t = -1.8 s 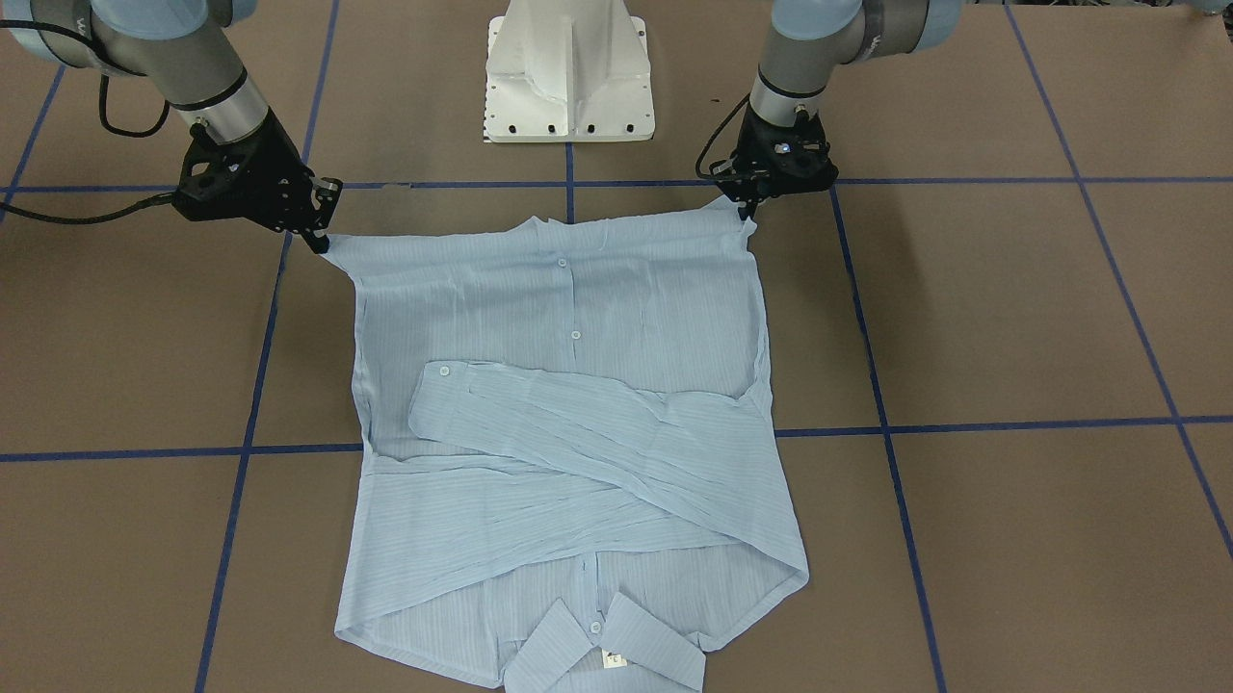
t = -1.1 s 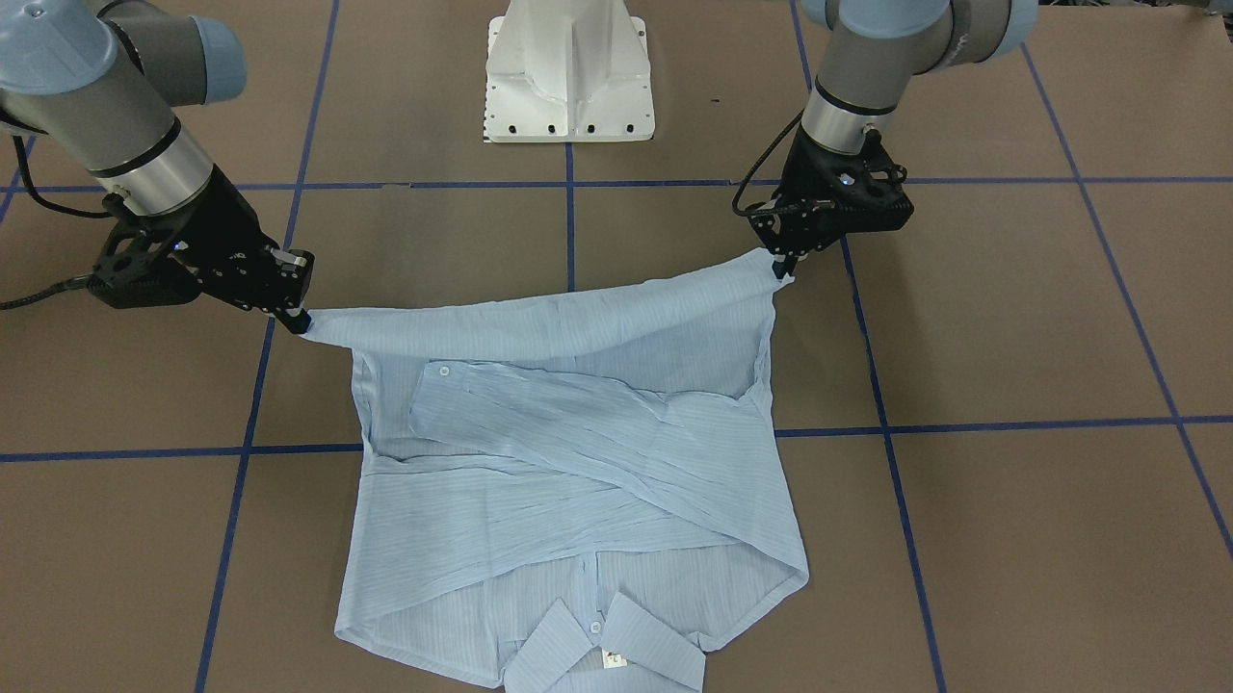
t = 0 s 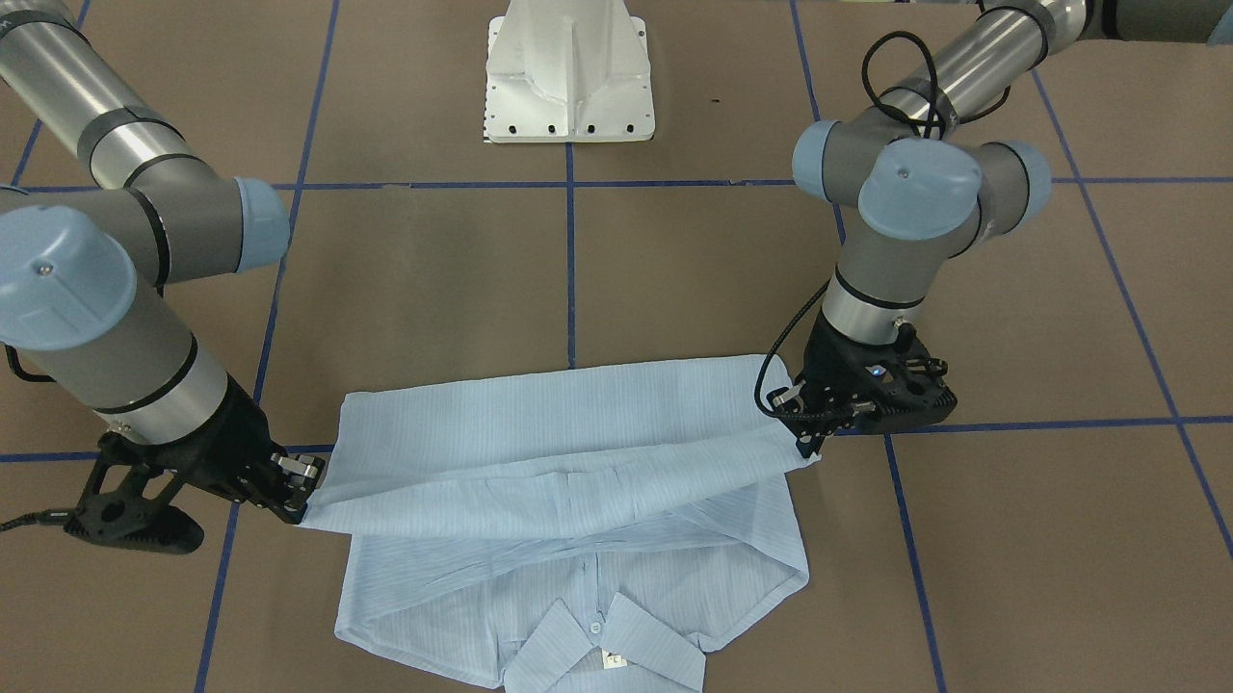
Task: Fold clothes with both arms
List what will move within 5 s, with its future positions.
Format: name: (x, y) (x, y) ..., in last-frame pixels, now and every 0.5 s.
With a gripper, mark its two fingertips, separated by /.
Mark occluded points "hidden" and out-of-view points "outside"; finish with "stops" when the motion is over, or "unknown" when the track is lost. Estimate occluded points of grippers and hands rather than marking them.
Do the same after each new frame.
robot's left gripper: (806, 454)/(805, 454) (831, 508)/(830, 508) (830, 528)/(830, 528) (835, 535)/(829, 536) (861, 518)/(796, 534) (864, 490)/(793, 503) (865, 465)/(794, 478) stops
robot's right gripper: (298, 513)/(298, 513) (308, 570)/(308, 570) (310, 593)/(310, 593) (314, 601)/(314, 601) (333, 604)/(298, 599) (371, 518)/(292, 515) (359, 438)/(286, 438) (379, 419)/(313, 421) (368, 423)/(338, 424) (351, 436)/(331, 437) (357, 440)/(331, 440)

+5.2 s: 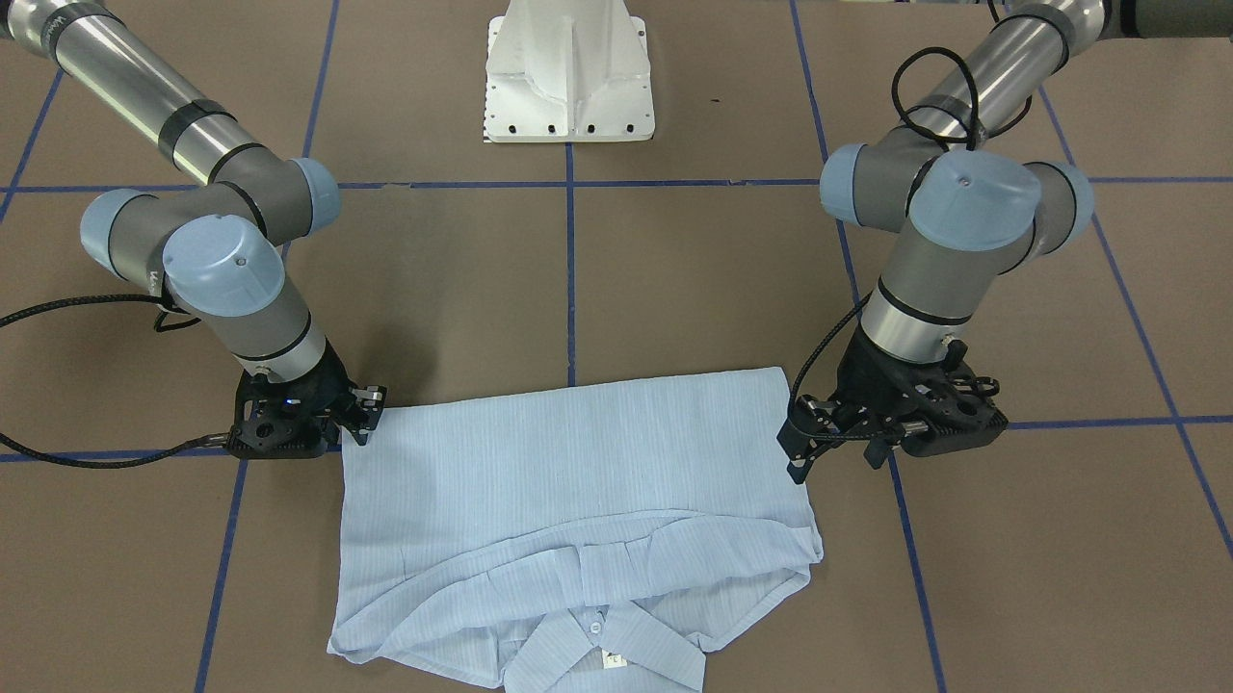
light blue shirt: (572, 522) (572, 522) (572, 522) (572, 522) (572, 522) (495, 479) (431, 389) (394, 313) (387, 275) stops
robot's left gripper: (867, 466)/(796, 478) (866, 466)/(795, 478) (865, 465)/(794, 478) (866, 466)/(795, 478) (866, 466)/(795, 478) (868, 456)/(795, 469) (869, 454)/(796, 468) (863, 452)/(791, 465) (848, 448)/(776, 458) (746, 381)/(676, 384) (653, 293)/(593, 299)
robot's right gripper: (363, 438)/(336, 439) (377, 427)/(351, 428) (365, 431)/(342, 432) (357, 431)/(347, 431) (351, 421)/(351, 421) (284, 343)/(284, 343) (262, 213)/(262, 213) (322, 75)/(322, 75) (357, 51)/(338, 57) (389, 121)/(327, 139) (358, 176)/(293, 190)

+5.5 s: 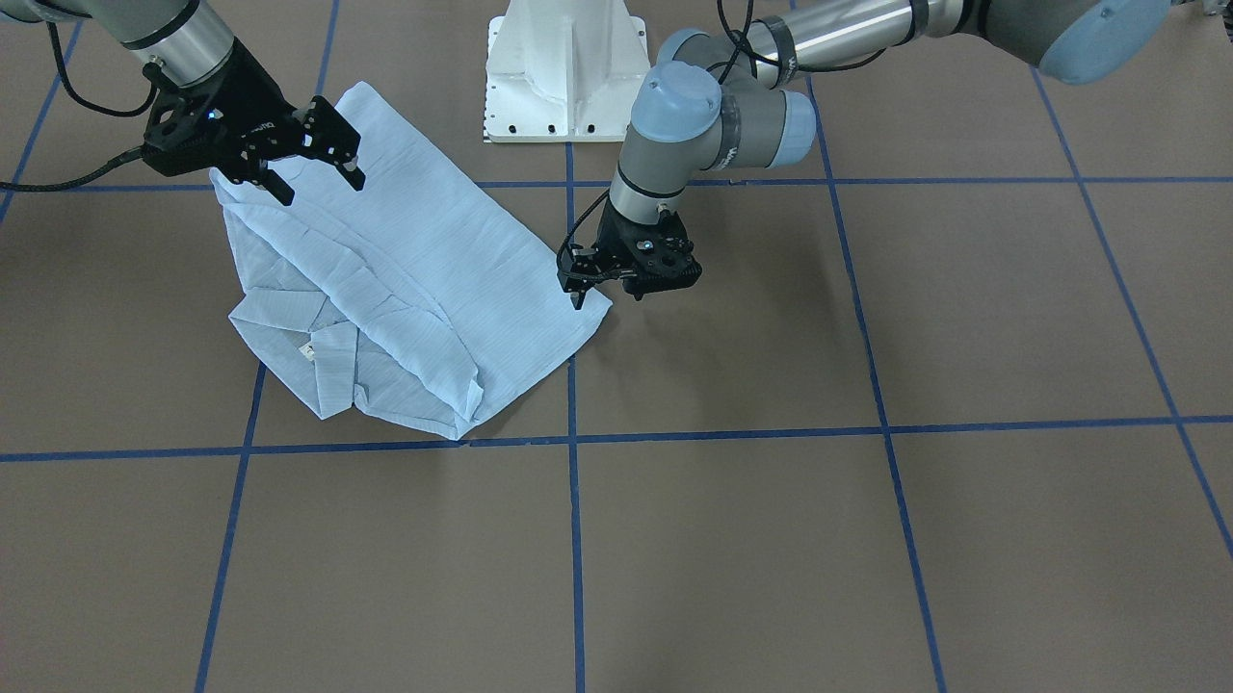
light blue shirt: (387, 275) (387, 275) (387, 275) (399, 282) (448, 310) (496, 338) (534, 367) (538, 395) stops
robot's left gripper: (632, 298)/(577, 306) (625, 302)/(573, 310) (618, 300)/(573, 306) (598, 303)/(592, 304) (607, 313)/(606, 313) (694, 389)/(693, 389) (714, 499)/(713, 499) (656, 568)/(654, 568) (684, 581)/(648, 584) (774, 521)/(704, 524) (821, 409)/(749, 403)
robot's right gripper: (361, 188)/(295, 201) (362, 190)/(297, 204) (361, 191)/(296, 205) (359, 197)/(294, 209) (355, 201)/(290, 213) (350, 208)/(284, 220) (346, 216)/(278, 227) (344, 220)/(276, 230) (354, 232)/(286, 242) (405, 238)/(334, 246) (489, 243)/(420, 248)

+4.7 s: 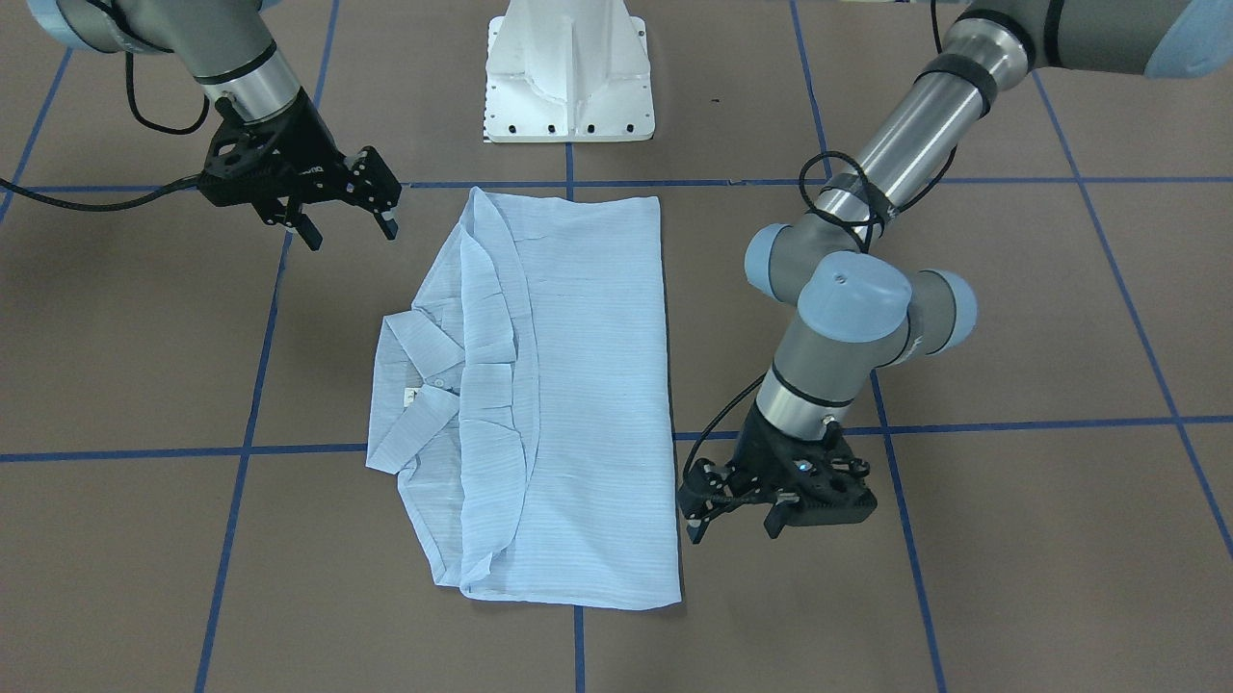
robot's left gripper: (794, 485)/(724, 485) (826, 384)/(754, 376) (827, 375)/(755, 366) (823, 376)/(751, 368) (816, 378)/(745, 370) (814, 378)/(743, 369) (803, 374)/(732, 365) stops
robot's right gripper: (438, 237)/(367, 243) (498, 245)/(431, 250) (509, 235)/(447, 242) (513, 225)/(453, 233) (508, 229)/(449, 237) (492, 242)/(432, 250) (444, 252)/(381, 258) (384, 233)/(318, 237) (441, 256)/(372, 264) (472, 313)/(403, 323) (483, 327)/(416, 337)

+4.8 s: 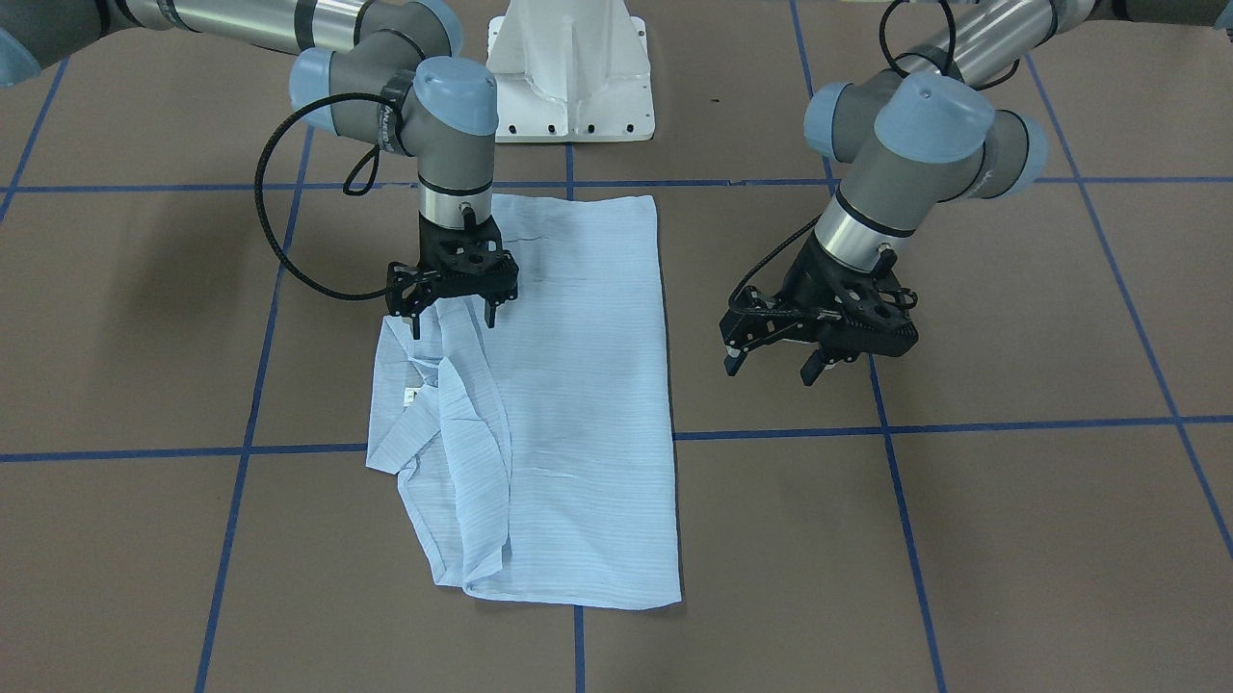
robot's left gripper: (800, 382)/(730, 373) (798, 382)/(728, 372) (796, 381)/(726, 371) (788, 380)/(718, 369) (778, 378)/(707, 365) (759, 361)/(690, 349) (698, 270)/(637, 266) (656, 208)/(599, 209) (658, 205)/(605, 209) (662, 213)/(614, 219) (657, 212)/(616, 217)
robot's right gripper: (485, 326)/(417, 336) (479, 322)/(414, 332) (472, 319)/(407, 329) (431, 335)/(364, 346) (335, 345)/(259, 359) (349, 318)/(269, 334) (379, 263)/(302, 275) (411, 236)/(337, 246) (430, 227)/(358, 236) stops

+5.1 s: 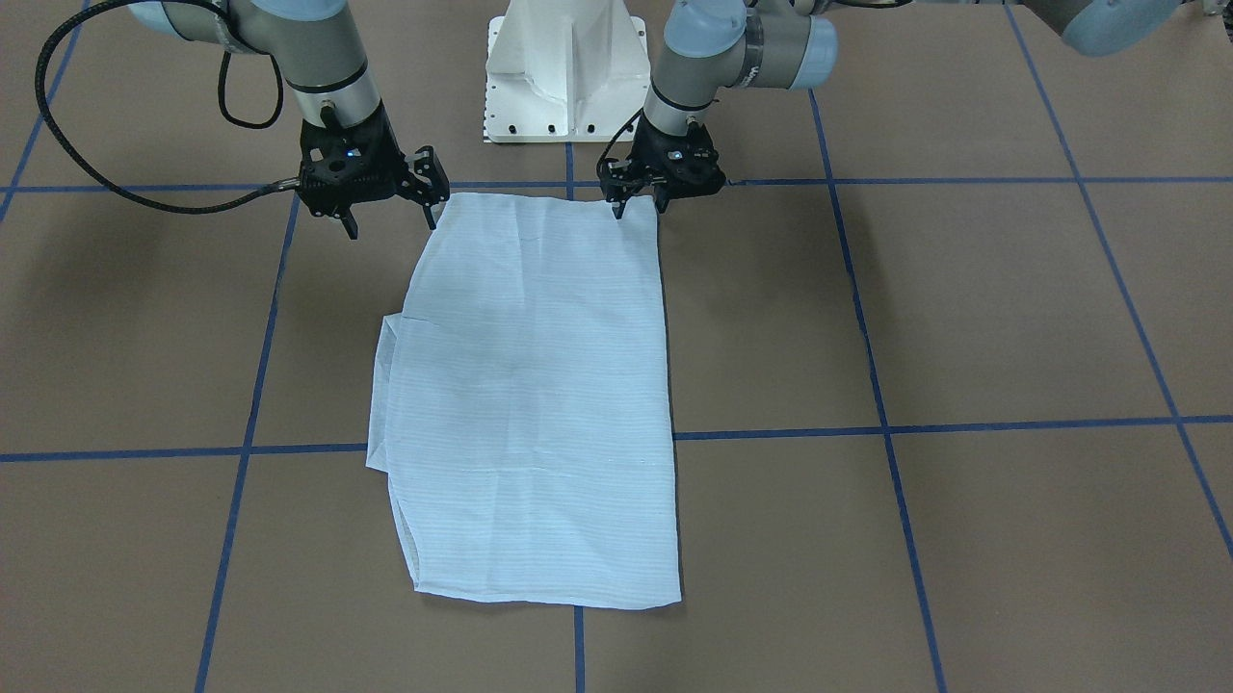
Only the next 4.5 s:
robot's left gripper: (657, 211)/(616, 216) (654, 209)/(616, 213) (648, 210)/(619, 213) (647, 216)/(625, 218) (639, 220)/(636, 220) stops
robot's right gripper: (431, 227)/(359, 236) (431, 227)/(359, 236) (430, 227)/(359, 236) (429, 229)/(357, 237) (427, 229)/(355, 238) (437, 225)/(367, 232) (481, 202)/(417, 198) (501, 207)/(448, 188) (499, 217)/(454, 189) (501, 212)/(457, 184)

